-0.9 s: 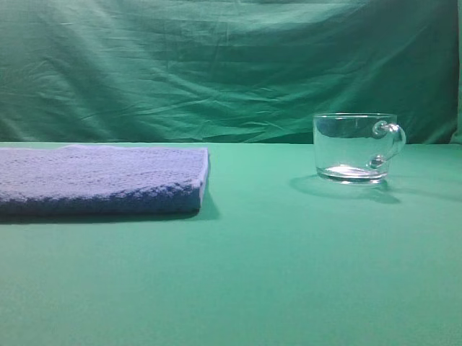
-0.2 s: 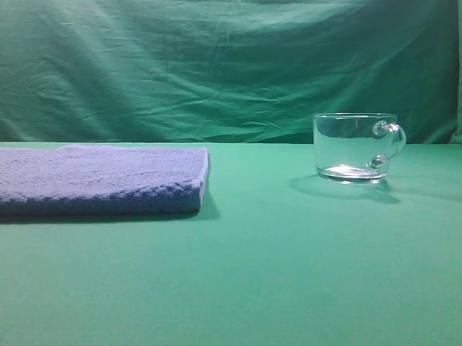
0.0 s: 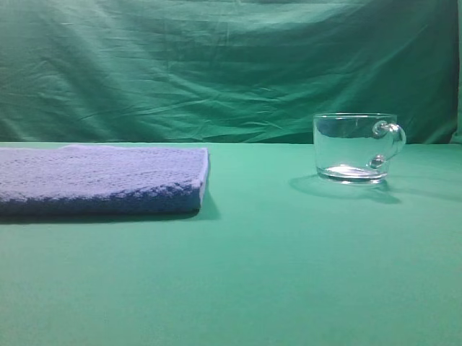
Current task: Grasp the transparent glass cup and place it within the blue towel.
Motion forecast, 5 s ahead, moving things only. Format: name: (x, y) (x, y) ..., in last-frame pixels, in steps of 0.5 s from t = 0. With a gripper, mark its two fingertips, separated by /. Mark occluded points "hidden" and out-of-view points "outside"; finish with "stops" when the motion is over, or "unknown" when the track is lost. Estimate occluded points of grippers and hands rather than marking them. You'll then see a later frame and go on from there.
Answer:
transparent glass cup: (357, 148) (357, 148) (357, 148) (357, 148) (358, 148) (358, 147) (359, 147) (275, 89) (191, 31) (109, 102) (86, 135)
black robot gripper: outside outside outside outside outside outside (384, 156)/(410, 156) (299, 96)/(318, 98) (214, 36)/(227, 40) (135, 109)/(146, 109) (102, 114)/(133, 116)

